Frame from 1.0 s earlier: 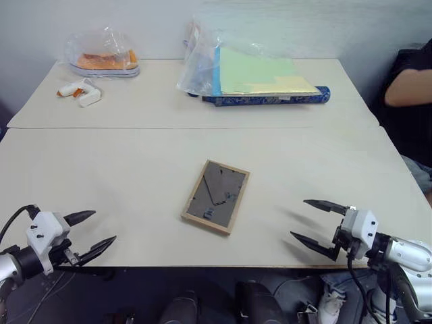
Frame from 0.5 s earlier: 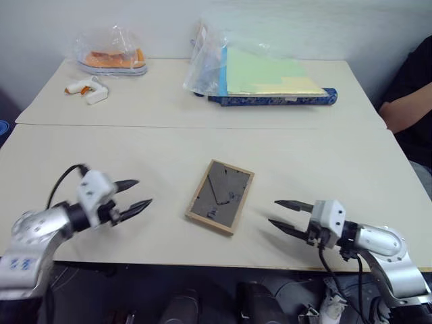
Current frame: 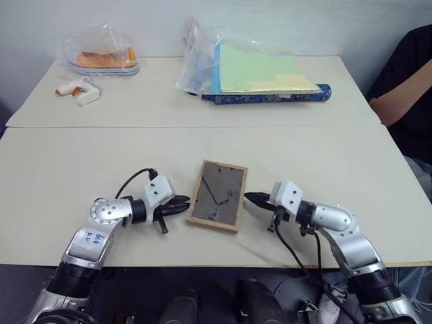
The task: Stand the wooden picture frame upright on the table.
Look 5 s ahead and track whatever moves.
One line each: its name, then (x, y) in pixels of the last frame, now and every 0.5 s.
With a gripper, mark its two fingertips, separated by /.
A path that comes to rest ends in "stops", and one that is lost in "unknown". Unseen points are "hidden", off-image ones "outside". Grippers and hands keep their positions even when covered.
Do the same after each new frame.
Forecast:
wooden picture frame: (217, 196) (222, 197) (222, 195) (219, 192) (218, 183) (219, 180) (215, 182) (210, 187) (215, 177) (221, 165) (226, 162)
left gripper: (190, 198)/(190, 205) (175, 212)/(182, 220) (193, 217)/(196, 216) (206, 208)/(211, 206) (210, 201)/(215, 198) (210, 197)/(214, 193) (204, 193)/(208, 190) (199, 192)/(202, 189) (183, 182)/(188, 177) (155, 173)/(162, 172) (152, 176)/(163, 194)
right gripper: (244, 194)/(244, 196) (255, 197)/(254, 199) (252, 202)/(251, 204) (245, 203)/(244, 205) (241, 169)/(235, 186) (228, 161)/(220, 187) (242, 166)/(238, 200) (250, 167)/(246, 196) (233, 172)/(230, 188) (239, 165)/(234, 177) (241, 168)/(236, 177)

